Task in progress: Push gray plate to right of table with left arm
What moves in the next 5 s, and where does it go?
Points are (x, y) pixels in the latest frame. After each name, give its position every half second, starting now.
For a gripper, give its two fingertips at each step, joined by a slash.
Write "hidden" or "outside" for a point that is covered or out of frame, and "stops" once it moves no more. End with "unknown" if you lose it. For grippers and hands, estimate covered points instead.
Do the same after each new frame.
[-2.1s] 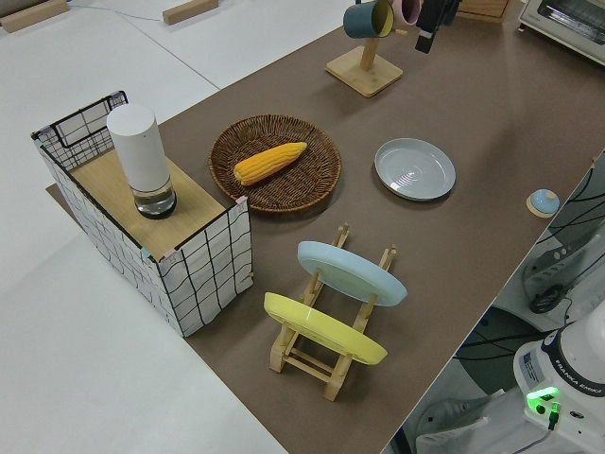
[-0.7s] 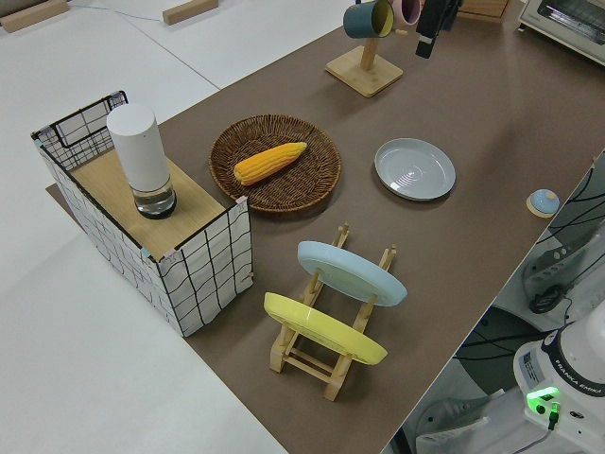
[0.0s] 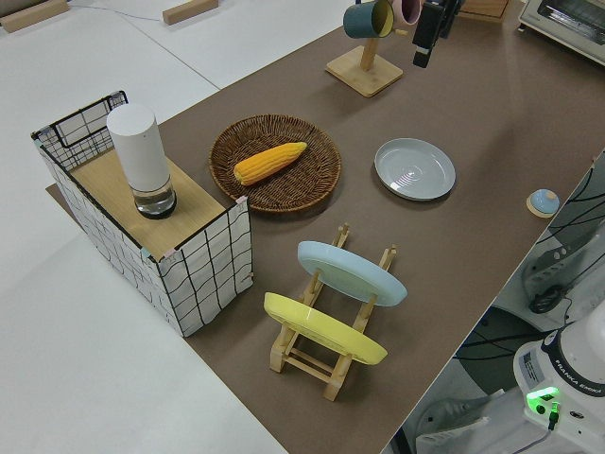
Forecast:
gray plate: (415, 169) (415, 169) (415, 169) (415, 169) (415, 169) (415, 169) (415, 169) (415, 169) (414, 169) (422, 163) (438, 153)
black robot gripper: (419, 66)/(422, 64) (411, 92)/(413, 90) (402, 118)/(404, 116) (392, 151)/(393, 149) (389, 172)/(391, 170) (388, 191)/(390, 188) (388, 206)/(390, 203) (392, 202)/(394, 199) (396, 199)/(398, 196) (407, 191)/(409, 188) (426, 179)/(427, 176)

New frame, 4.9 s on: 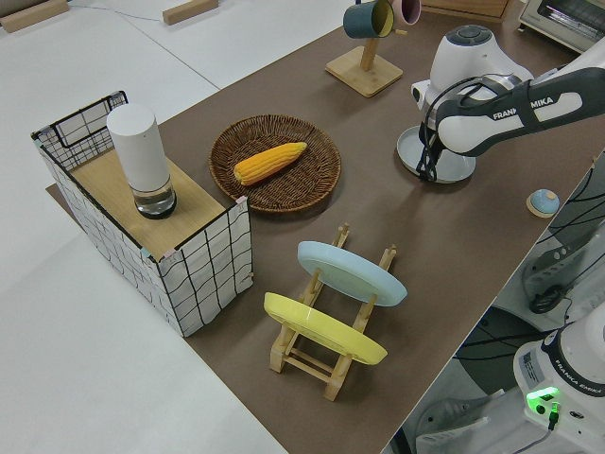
gray plate: (436, 154) (449, 143) (463, 133) (476, 122) (488, 111) (497, 103) stops
black robot gripper: (423, 181)/(425, 178) (439, 170)/(441, 167) (455, 159)/(457, 156) (471, 148)/(472, 145) (484, 138)/(486, 135) (493, 129)/(495, 126) (486, 127)/(488, 125) (480, 125)/(482, 123) (443, 121)/(445, 119) (407, 114)/(409, 112) (398, 102)/(401, 100)

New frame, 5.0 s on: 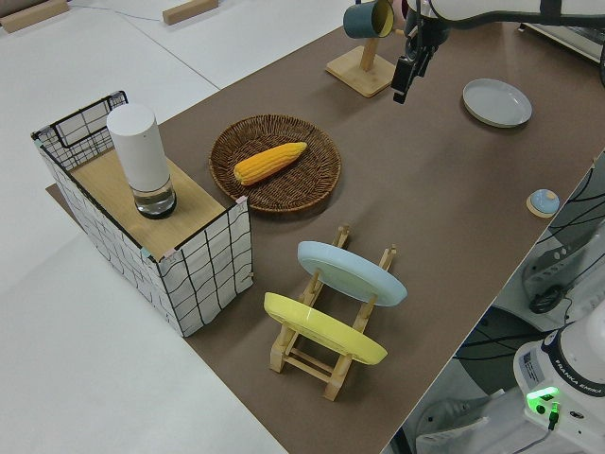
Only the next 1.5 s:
black robot gripper: (398, 102)/(401, 100) (406, 85)/(409, 83) (415, 69)/(418, 67) (423, 53)/(425, 51)

